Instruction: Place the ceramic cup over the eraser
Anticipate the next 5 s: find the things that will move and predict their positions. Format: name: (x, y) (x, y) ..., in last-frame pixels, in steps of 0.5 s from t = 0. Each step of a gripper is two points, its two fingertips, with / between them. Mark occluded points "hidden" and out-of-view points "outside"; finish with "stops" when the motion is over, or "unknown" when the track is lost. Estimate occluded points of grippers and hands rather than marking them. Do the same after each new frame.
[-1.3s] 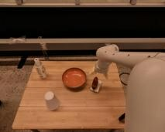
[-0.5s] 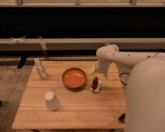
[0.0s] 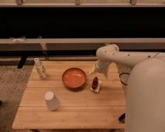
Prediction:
white ceramic cup: (52, 101) (52, 101) (52, 101) (52, 101) (52, 101) (52, 101) (52, 101) (52, 101) (52, 101) (55, 100) (57, 98)
robot's right gripper: (90, 75)/(106, 78) (90, 75)/(106, 78) (90, 76)/(106, 78) (83, 78)/(99, 77) (65, 85)/(83, 80) (52, 94)/(69, 84) (45, 102)/(63, 89) (38, 107)/(55, 92) (38, 107)/(54, 92) (42, 104)/(57, 91) (50, 103)/(58, 95)

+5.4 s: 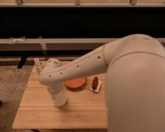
white ceramic cup: (59, 97) (73, 93) (87, 88) (100, 87) (112, 93) (124, 99) (127, 106) (127, 109) (128, 111) (127, 113) (123, 115)
robot's right gripper: (57, 96)/(58, 94) (71, 84)/(72, 83) (87, 80)/(88, 80) (102, 83)/(103, 82) (119, 86)/(121, 86) (129, 93)/(130, 94) (130, 100)/(132, 101) (131, 104)/(132, 104) (132, 106)/(134, 106) (130, 108)/(131, 108) (125, 110)/(128, 111)

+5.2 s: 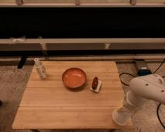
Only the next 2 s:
white ceramic cup: (122, 116) (124, 118) (126, 119) (126, 122) (126, 122)
robot's right gripper: (121, 111)/(129, 112) (118, 111)/(138, 117) (120, 109)/(141, 117) (117, 105)/(138, 112) (116, 104)/(138, 111)

